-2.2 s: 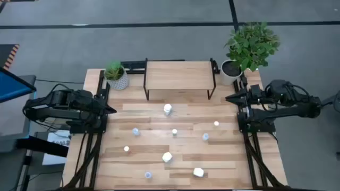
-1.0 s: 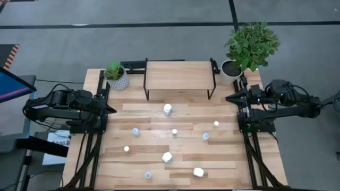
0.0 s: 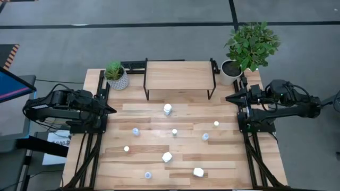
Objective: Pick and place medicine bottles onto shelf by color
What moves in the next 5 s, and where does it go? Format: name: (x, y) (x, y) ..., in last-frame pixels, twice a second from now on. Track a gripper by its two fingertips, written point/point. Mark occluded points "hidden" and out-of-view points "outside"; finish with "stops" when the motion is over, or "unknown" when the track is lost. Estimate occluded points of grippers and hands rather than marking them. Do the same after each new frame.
robot's left gripper: (117, 112)/(117, 112) (117, 112)/(117, 112) (118, 110)/(118, 110) (124, 106)/(124, 106) (127, 82)/(127, 83) (141, 86)/(143, 94) (144, 88)/(146, 96) (143, 97)/(144, 105) (145, 99)/(145, 107) stops
robot's right gripper: (225, 100)/(225, 98) (225, 100)/(225, 98) (225, 100)/(225, 97) (225, 97)/(224, 95) (224, 83)/(224, 80) (223, 84)/(223, 82) (221, 96)/(222, 89) (224, 116)/(224, 109) (216, 131)/(216, 123) (210, 139)/(208, 132) (207, 141)/(205, 133)

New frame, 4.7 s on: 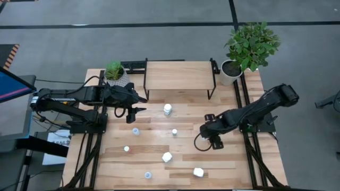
light blue medicine bottle: (205, 137) hidden hidden hidden hidden (188, 71) hidden hidden hidden hidden hidden
robot's right gripper: (208, 140)/(206, 133) (207, 141)/(205, 134) (205, 141)/(204, 135) (206, 139)/(205, 134) (200, 126)/(197, 121) (188, 81)/(188, 75) (191, 62)/(192, 57) (196, 67)/(197, 63) (197, 71)/(198, 67) (197, 71)/(198, 65) (194, 67)/(196, 60)

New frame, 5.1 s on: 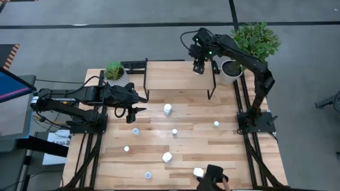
robot's left gripper: (146, 101)/(146, 109) (146, 102)/(146, 109) (146, 102)/(146, 109) (142, 105)/(143, 111) (126, 120)/(127, 126) (122, 127)/(123, 134) (127, 129)/(128, 135) (130, 128)/(131, 134) (135, 129)/(136, 135) (137, 129)/(138, 136) (138, 131)/(138, 134)
robot's right gripper: (193, 65)/(195, 58) (194, 73)/(195, 66) (207, 95)/(206, 88) (219, 118)/(218, 111) (219, 126)/(218, 120) (212, 127)/(212, 121) stops

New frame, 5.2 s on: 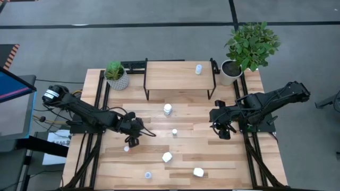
light blue medicine bottle: hidden (159, 108) (175, 81) (177, 76) (179, 72) hidden hidden hidden hidden hidden (173, 82)
robot's left gripper: (142, 130)/(142, 133) (162, 104)/(163, 108) (176, 79)/(177, 83) (183, 71)/(184, 75) (175, 72)/(176, 76) (173, 78)/(174, 81) (174, 81)/(175, 84) (173, 79)/(175, 83) (173, 78)/(175, 83) (174, 70)/(177, 76) (160, 80)/(162, 86)
robot's right gripper: (210, 128)/(210, 122) (210, 128)/(210, 123) (211, 127)/(210, 123) (211, 127)/(210, 123) (211, 127)/(210, 123) (211, 127)/(210, 123) (211, 127)/(210, 123) (211, 127)/(210, 123) (211, 127)/(210, 123) (211, 127)/(210, 123) (202, 120)/(202, 115)

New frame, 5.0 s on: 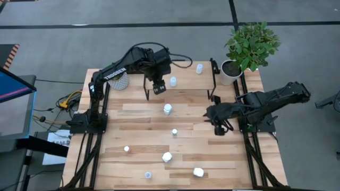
robot's left gripper: (160, 80)/(162, 86) (157, 86)/(158, 93) (133, 92)/(135, 99) (126, 99)/(129, 106) (133, 105)/(135, 111) (143, 108)/(145, 114) (147, 106)/(148, 112) stops
robot's right gripper: (202, 120)/(202, 115) (192, 91)/(194, 86) (179, 74)/(182, 69) (168, 61)/(175, 51) (167, 71)/(171, 61) (167, 77)/(169, 68) (171, 82)/(172, 72) (171, 86)/(172, 76) (168, 85)/(168, 75) (171, 85)/(172, 75) (172, 84)/(173, 76)

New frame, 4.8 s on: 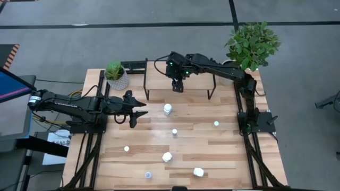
light blue medicine bottle: hidden hidden hidden hidden (206, 80) (213, 88) (205, 88) (202, 81) (201, 76) stops
robot's right gripper: (172, 85)/(173, 76) (173, 83)/(174, 78) (182, 84)/(182, 80) (194, 79)/(194, 75) (211, 80)/(212, 75) (214, 89)/(215, 85) (203, 88)/(205, 85) (200, 81)/(202, 77) (200, 77)/(202, 73) stops

